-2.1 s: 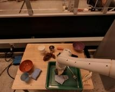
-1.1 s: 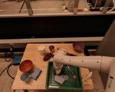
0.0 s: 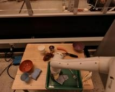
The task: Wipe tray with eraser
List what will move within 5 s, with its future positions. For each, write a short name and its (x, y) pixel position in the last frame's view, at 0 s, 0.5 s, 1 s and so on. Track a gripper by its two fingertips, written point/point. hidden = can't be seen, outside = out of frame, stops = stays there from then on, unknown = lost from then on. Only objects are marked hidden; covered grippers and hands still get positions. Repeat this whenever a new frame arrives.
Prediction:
dark eraser: (57, 76) (58, 74) (59, 73) (60, 72) (55, 73) (54, 76) (58, 79) (64, 80) (65, 77) (63, 74) (57, 72)
grey cloth: (62, 79) (62, 77) (62, 76) (62, 74) (61, 74) (61, 75) (63, 74) (68, 74) (70, 73) stops
metal fork: (72, 72) (72, 72) (72, 72) (72, 72) (71, 72) (70, 72) (70, 72) (72, 72) (74, 72) stops
robot's right gripper: (53, 76)/(52, 75) (58, 77)/(58, 76) (60, 73)/(60, 73) (57, 71)/(56, 70) (51, 72)/(50, 72) (51, 77)/(50, 76) (54, 80)/(53, 79) (61, 80)/(60, 79) (64, 77)/(64, 77) (59, 73)/(59, 73) (53, 71)/(53, 71)

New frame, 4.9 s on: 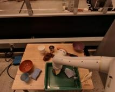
dark eraser: (58, 71) (54, 73) (56, 77) (56, 79) (54, 79) (53, 75) (55, 71) (60, 72) (61, 77) (59, 80) (53, 80)
robot's right gripper: (54, 71)/(54, 71) (51, 73)/(50, 72) (53, 78)/(52, 78) (53, 80)/(52, 80) (51, 81)/(51, 80) (49, 77)/(49, 77) (51, 72)/(51, 71) (57, 72)/(56, 71) (59, 76)/(58, 76) (57, 82)/(56, 81) (49, 82)/(49, 81)

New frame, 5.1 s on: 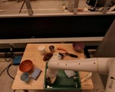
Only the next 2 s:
dark eraser: (52, 79) (52, 72) (56, 71) (61, 73) (60, 81)
robot's right gripper: (49, 81)/(48, 80) (49, 73)/(48, 73) (53, 71)/(53, 70) (58, 73)/(58, 73) (58, 80)/(57, 80)

